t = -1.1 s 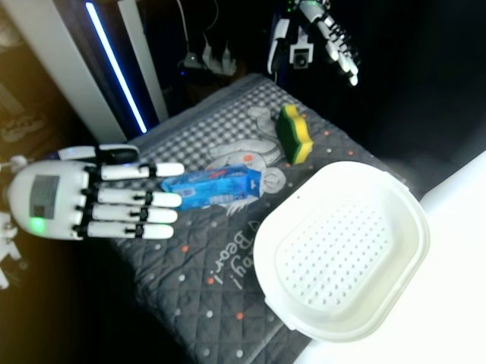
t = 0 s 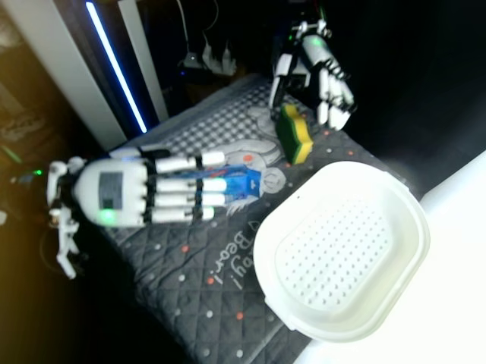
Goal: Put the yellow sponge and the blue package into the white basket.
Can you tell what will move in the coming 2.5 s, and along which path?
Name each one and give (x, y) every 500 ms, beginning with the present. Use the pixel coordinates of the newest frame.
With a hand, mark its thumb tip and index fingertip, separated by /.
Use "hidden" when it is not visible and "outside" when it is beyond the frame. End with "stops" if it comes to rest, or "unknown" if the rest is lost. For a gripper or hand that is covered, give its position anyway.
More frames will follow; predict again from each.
yellow and green sponge: (294, 134) (293, 126) (291, 119) (290, 111) (340, 128) (379, 173)
blue package: (211, 187) (205, 188) (198, 188) (191, 188) (274, 194) (314, 224)
left robot hand: (169, 155)/(223, 158) (169, 162)/(218, 167) (170, 169)/(213, 176) (170, 176)/(208, 186) (255, 181)/(289, 191) (308, 207)/(342, 218)
right robot hand: (273, 108)/(322, 123) (273, 107)/(308, 118) (273, 106)/(293, 113) (273, 105)/(279, 108) (315, 117)/(323, 122) (352, 165)/(390, 174)

